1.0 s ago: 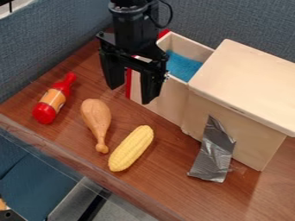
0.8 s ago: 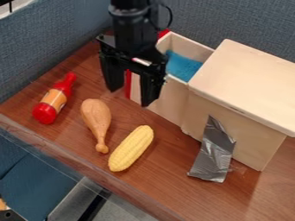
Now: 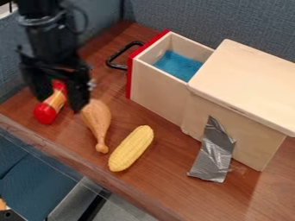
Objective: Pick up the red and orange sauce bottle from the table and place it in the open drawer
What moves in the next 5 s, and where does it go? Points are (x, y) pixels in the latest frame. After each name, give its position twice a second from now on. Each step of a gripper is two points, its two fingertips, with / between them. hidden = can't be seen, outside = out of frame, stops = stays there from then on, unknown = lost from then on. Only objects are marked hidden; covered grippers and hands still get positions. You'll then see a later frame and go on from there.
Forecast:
red and orange sauce bottle: (54, 98) (54, 98) (54, 98) (54, 98) (54, 98) (59, 100) (59, 107) (67, 80) (89, 61) (125, 46) (157, 29)
black robot gripper: (44, 99)/(77, 111) (28, 98)/(60, 107) (28, 87)/(59, 94) (26, 95)/(57, 102) (30, 104)/(60, 110) (44, 106)/(67, 111) (47, 112)/(70, 119) (51, 85)/(77, 91) (74, 69)/(103, 69) (113, 59)/(141, 53) (147, 43)/(175, 33)

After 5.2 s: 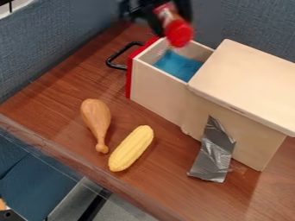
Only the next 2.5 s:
red and orange sauce bottle: (171, 22) (196, 33) (201, 47) (185, 45) (179, 43) (183, 47)
black robot gripper: (161, 36)/(188, 25) (186, 47)/(212, 36) (191, 60)/(216, 50) (175, 57)/(199, 47) (169, 56)/(193, 46) (174, 60)/(198, 50)

